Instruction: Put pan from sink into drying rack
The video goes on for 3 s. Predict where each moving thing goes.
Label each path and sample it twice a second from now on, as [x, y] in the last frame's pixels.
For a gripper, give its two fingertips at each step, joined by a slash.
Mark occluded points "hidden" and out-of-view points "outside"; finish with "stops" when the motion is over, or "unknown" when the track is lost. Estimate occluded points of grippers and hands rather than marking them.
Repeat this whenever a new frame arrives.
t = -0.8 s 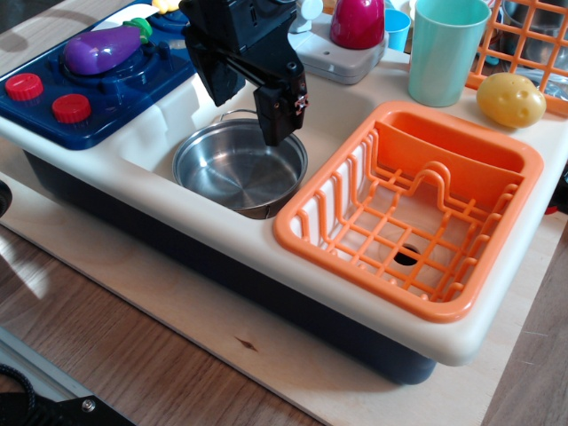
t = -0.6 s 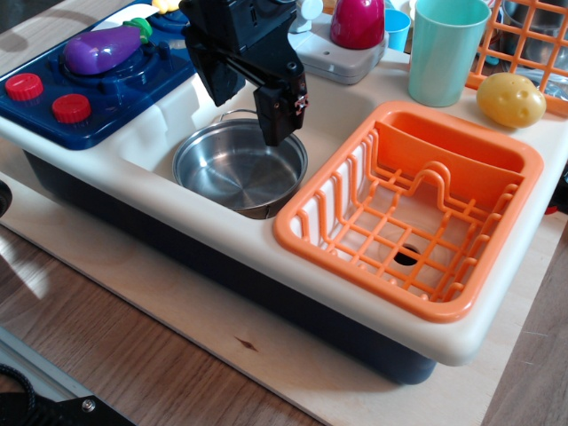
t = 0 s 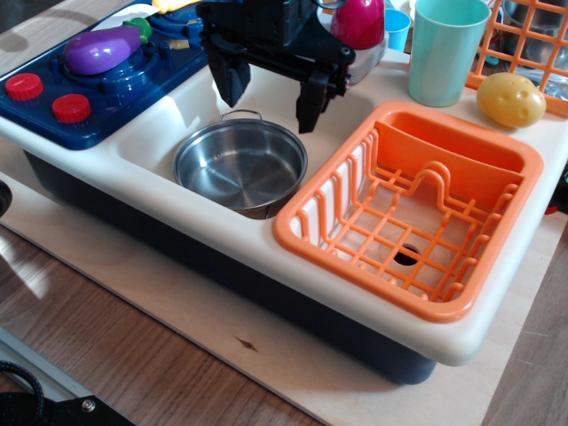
small silver pan: [240, 169] [240, 169] [240, 169] [240, 168] [240, 165] [240, 161] [236, 156]
black robot gripper: [233, 106]/[304, 132] [241, 112]/[316, 119] [249, 119]/[321, 117] [260, 138]/[327, 134] [276, 153]/[322, 149] [291, 167]/[316, 165] [287, 147]/[304, 149]

